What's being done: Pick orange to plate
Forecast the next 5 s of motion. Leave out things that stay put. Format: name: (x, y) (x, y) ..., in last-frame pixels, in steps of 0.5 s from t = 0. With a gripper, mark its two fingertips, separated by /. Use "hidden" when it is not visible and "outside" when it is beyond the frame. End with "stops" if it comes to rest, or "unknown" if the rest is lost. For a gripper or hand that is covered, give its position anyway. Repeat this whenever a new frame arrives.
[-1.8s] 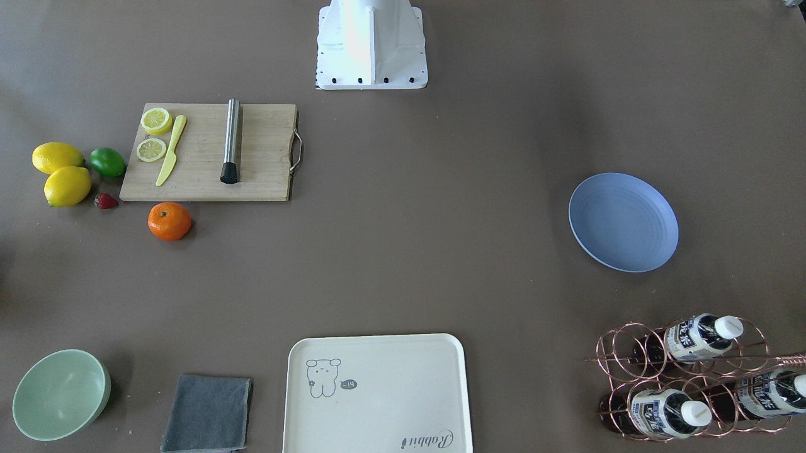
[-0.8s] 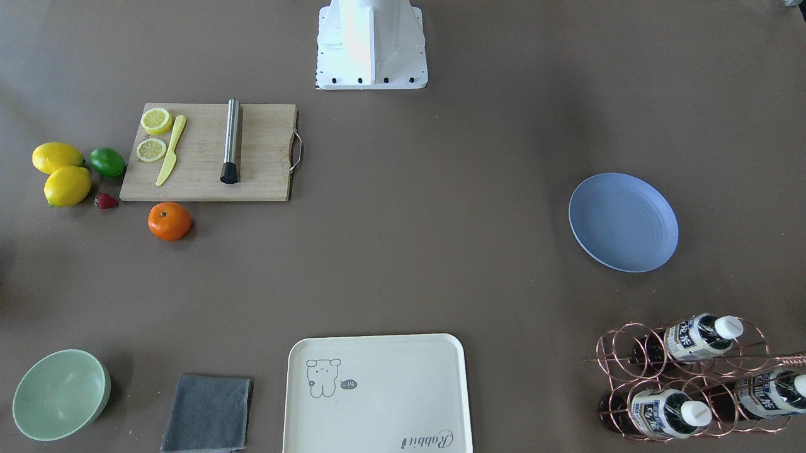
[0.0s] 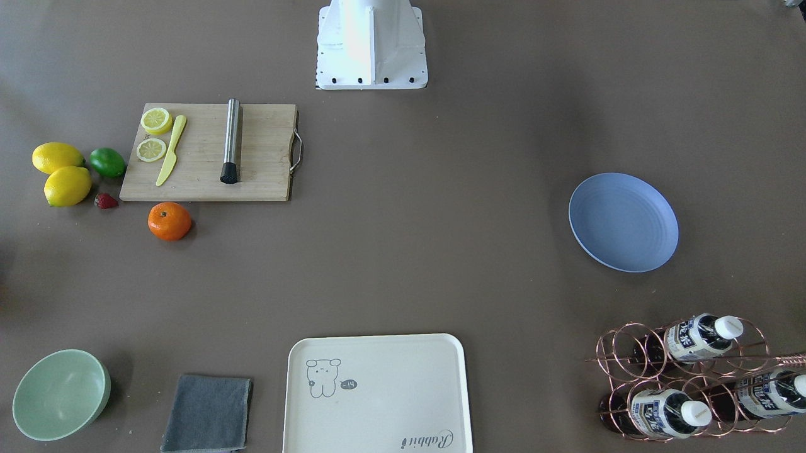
blue plate: (623, 221) (623, 221) (623, 221) (623, 221) (623, 221) (623, 221) (623, 221) (620, 219) (616, 216) (549, 206) (481, 195)
robot's left gripper: outside outside outside outside outside (777, 192)/(734, 183) (707, 220)/(673, 213) (681, 222)/(661, 218) (663, 219)/(661, 218) (623, 216)/(621, 215) (498, 182)/(496, 181)
robot's right gripper: outside outside outside outside outside outside outside outside outside outside (84, 188)/(35, 200)

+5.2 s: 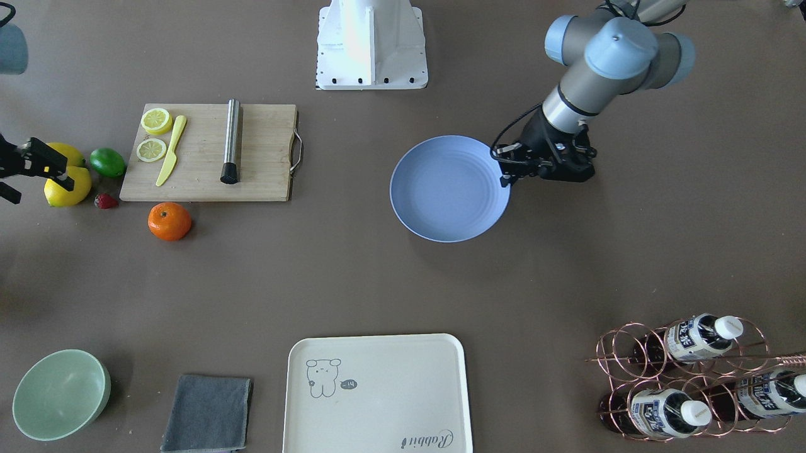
blue plate: (450, 189) (420, 193) (390, 197) (376, 199) stops
orange: (169, 221) (169, 221) (169, 221) (173, 221) (180, 220) (234, 206) (321, 183) (350, 185) (374, 189) stops
robot's left gripper: (447, 176)/(445, 176) (418, 180)/(417, 180) (429, 192)/(427, 192) (432, 195)/(429, 195) (441, 193)/(417, 193) (472, 190)/(433, 187) (520, 202)/(480, 200) (535, 204)/(495, 203) (536, 205)/(496, 203) (536, 205)/(496, 204) (548, 207)/(507, 205)
robot's right gripper: (137, 195)/(90, 205) (189, 204)/(145, 212) (192, 210)/(149, 218) (192, 216)/(149, 223) (199, 217)/(163, 223) (282, 196)/(245, 203) (375, 175)/(340, 181) (394, 182)/(359, 187) (392, 185)/(358, 190) (395, 183)/(356, 189) (381, 186)/(337, 192)

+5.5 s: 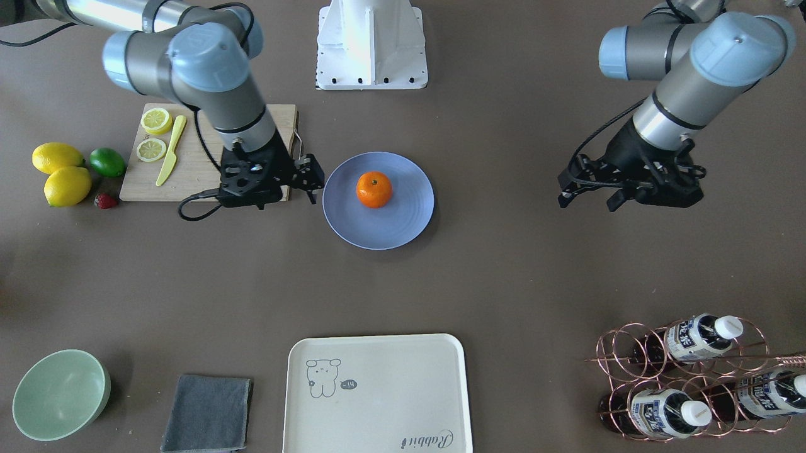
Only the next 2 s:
robot's left gripper: (664, 206)/(614, 200) outside/(762, 170) outside outside outside
robot's right gripper: (245, 213)/(195, 220) (13, 214)/outside outside outside outside

